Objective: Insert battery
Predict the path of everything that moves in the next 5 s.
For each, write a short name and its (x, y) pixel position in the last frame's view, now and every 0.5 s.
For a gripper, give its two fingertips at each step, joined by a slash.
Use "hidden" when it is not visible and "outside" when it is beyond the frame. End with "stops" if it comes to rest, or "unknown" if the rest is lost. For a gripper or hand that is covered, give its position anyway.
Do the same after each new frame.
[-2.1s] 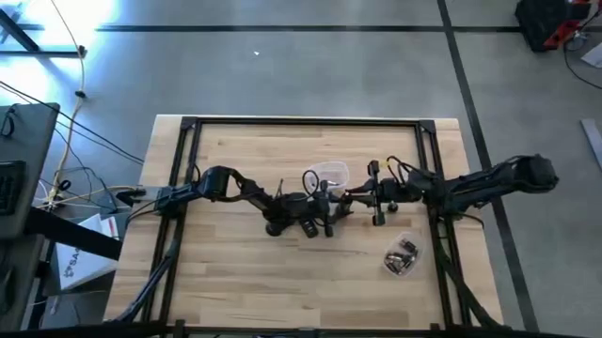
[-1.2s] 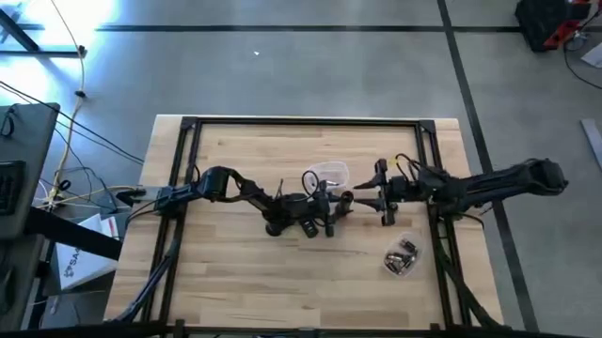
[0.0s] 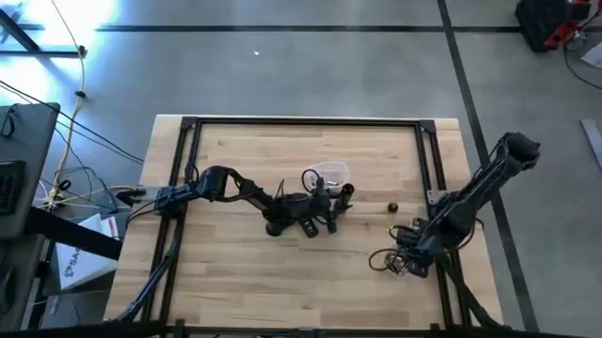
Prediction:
left gripper: (353, 206)/(346, 195) (353, 206)/(346, 195) (353, 205)/(346, 194) (353, 204)/(346, 194) (354, 203)/(346, 192) (353, 203)/(346, 192) (352, 205)/(346, 194) (350, 208)/(345, 195) (347, 210)/(343, 192) (342, 211)/(339, 192) (337, 214)/(335, 196)
right gripper: (395, 255)/(398, 264) (399, 258)/(400, 267) (401, 259)/(401, 265) (397, 244)/(398, 250) (374, 215)/(377, 220) (353, 199)/(356, 204) (345, 193)/(347, 198) (345, 196)/(347, 200) stops

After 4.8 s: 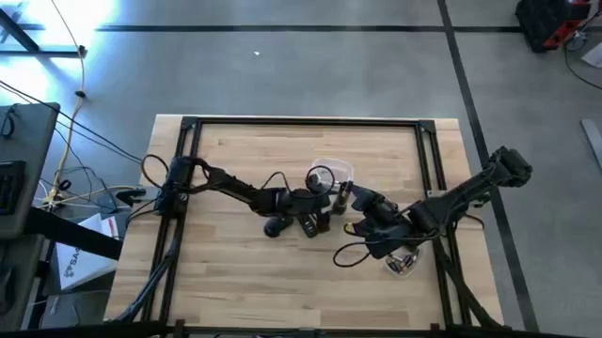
black and copper battery: hidden hidden hidden hidden hidden hidden hidden (346, 180) (351, 185) (355, 190) (354, 189)
left gripper: (339, 211)/(338, 192) (334, 218)/(332, 201) (339, 209)/(335, 197) (340, 207)/(336, 197) (341, 205)/(338, 198) (341, 203)/(340, 198) (345, 192)/(345, 186) (349, 181)/(351, 175) (355, 187)/(356, 181) (361, 192)/(361, 187) (359, 191)/(358, 185)
right gripper: (345, 199)/(347, 204) (339, 200)/(341, 205) (336, 204)/(338, 208) (336, 203)/(338, 208) (336, 202)/(338, 207) (336, 201)/(338, 207) (353, 194)/(353, 199) (371, 187)/(369, 192) stops

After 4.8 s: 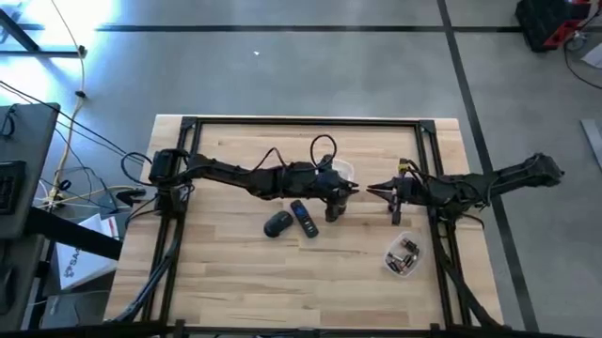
right gripper: (368, 186)/(367, 191) (368, 186)/(367, 191) (368, 186)/(367, 191) (368, 186)/(367, 191) (366, 187)/(364, 191) (361, 188)/(360, 193) (356, 189)/(355, 194) (352, 189)/(351, 196) (349, 187)/(347, 198) stops

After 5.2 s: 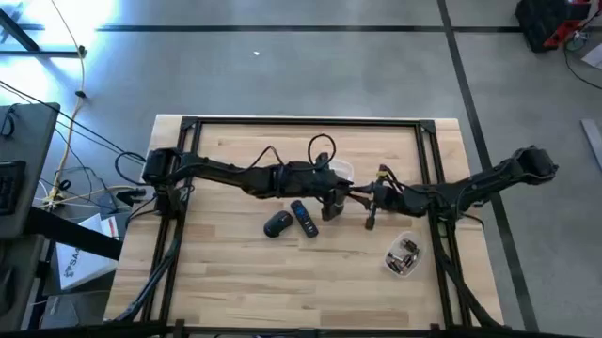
black and copper battery: (344, 189) (342, 190) (349, 189) (356, 189) (358, 188) (360, 187) (371, 181) (368, 182) (366, 181) stops
left gripper: (349, 192)/(354, 183) (338, 194)/(349, 184) (338, 195)/(348, 182) (338, 195)/(347, 179) (342, 193)/(349, 177) (347, 191)/(351, 175) (346, 188)/(352, 169) (358, 189)/(362, 172) (360, 187)/(363, 170) (360, 188)/(363, 174) (363, 187)/(364, 178)
right gripper: (345, 188)/(345, 193) (345, 187)/(345, 192) (353, 186)/(352, 192) (360, 186)/(359, 192) (363, 185)/(362, 192) (365, 184)/(364, 191) (375, 178)/(374, 186) (371, 179)/(370, 186) (370, 178)/(369, 185) stops

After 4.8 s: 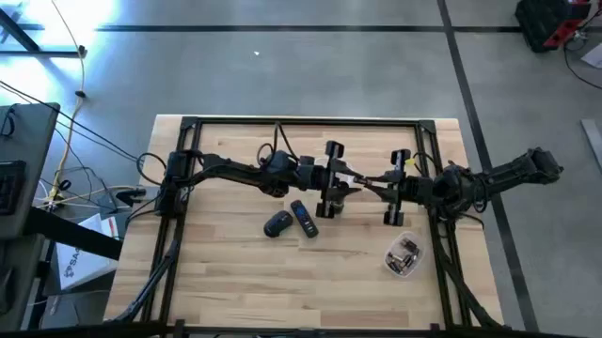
black and copper battery: (361, 181) (362, 178) (365, 169) (356, 176) (350, 181) (344, 187) (344, 187) (342, 188) (342, 188) (341, 190) hidden
left gripper: (361, 190)/(364, 177) (365, 182)/(365, 175) (367, 171)/(367, 164) (359, 179)/(360, 172) (353, 184)/(354, 178) (347, 189)/(348, 183) (347, 188)/(347, 182) (346, 188)/(346, 182) (346, 189)/(347, 183) (345, 191)/(346, 185) (341, 193)/(345, 185)
right gripper: (365, 177)/(364, 185) (366, 177)/(364, 185) (369, 169)/(364, 183) (370, 171)/(366, 183) (369, 173)/(365, 185) (369, 176)/(365, 187) (369, 175)/(365, 187) (370, 174)/(365, 186) (370, 174)/(365, 185) (370, 176)/(366, 187) (374, 185)/(371, 196)

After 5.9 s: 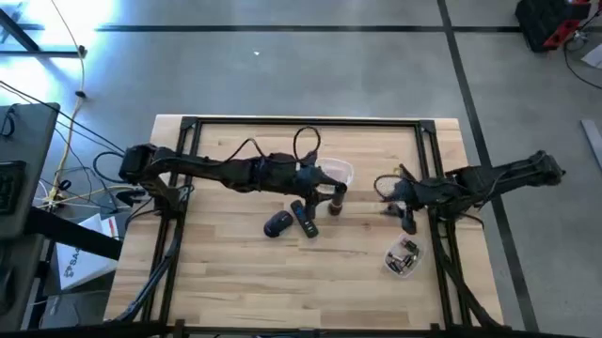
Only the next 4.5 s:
left gripper: (336, 196)/(344, 185) (324, 213)/(332, 202) (313, 230)/(319, 218) (306, 240)/(311, 228) stops
right gripper: (381, 201)/(380, 213) (384, 218)/(385, 229) (387, 236)/(390, 246) (385, 243)/(388, 253) (389, 251)/(392, 262) (395, 253)/(399, 262) (395, 252)/(401, 261) (394, 251)/(400, 259) stops

